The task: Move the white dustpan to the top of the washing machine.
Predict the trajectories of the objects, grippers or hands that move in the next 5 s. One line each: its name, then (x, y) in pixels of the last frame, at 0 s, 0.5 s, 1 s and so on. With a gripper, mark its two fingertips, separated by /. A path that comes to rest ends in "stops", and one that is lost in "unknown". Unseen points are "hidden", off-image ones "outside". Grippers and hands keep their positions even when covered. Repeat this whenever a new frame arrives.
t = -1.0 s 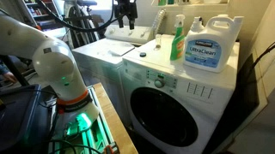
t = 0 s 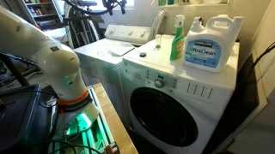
white dustpan: (120, 49) (120, 49) (120, 49) (120, 49) (120, 49) (120, 49) (120, 49) (119, 47) (121, 40) (128, 28) (137, 23)
gripper: (124, 14)/(113, 15) (116, 20)/(105, 21) (116, 17)/(105, 18) (112, 36)/(102, 37) (113, 38)/(103, 39) (111, 46)/(103, 48) (114, 50)/(109, 51) (111, 48)/(110, 48) (111, 38)/(110, 39) (114, 27)/(113, 27) (125, 20)/(124, 20)

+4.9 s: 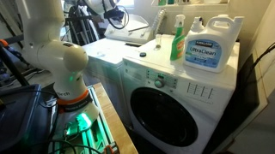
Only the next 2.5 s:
white dustpan: (135, 23) (142, 24) (150, 27) (159, 30) (164, 34) (165, 38)
gripper: (121, 22)/(121, 22) (130, 22)/(129, 22) (139, 26)/(139, 26) (151, 30)/(150, 30) (155, 32)/(153, 33) (152, 20)/(147, 22)

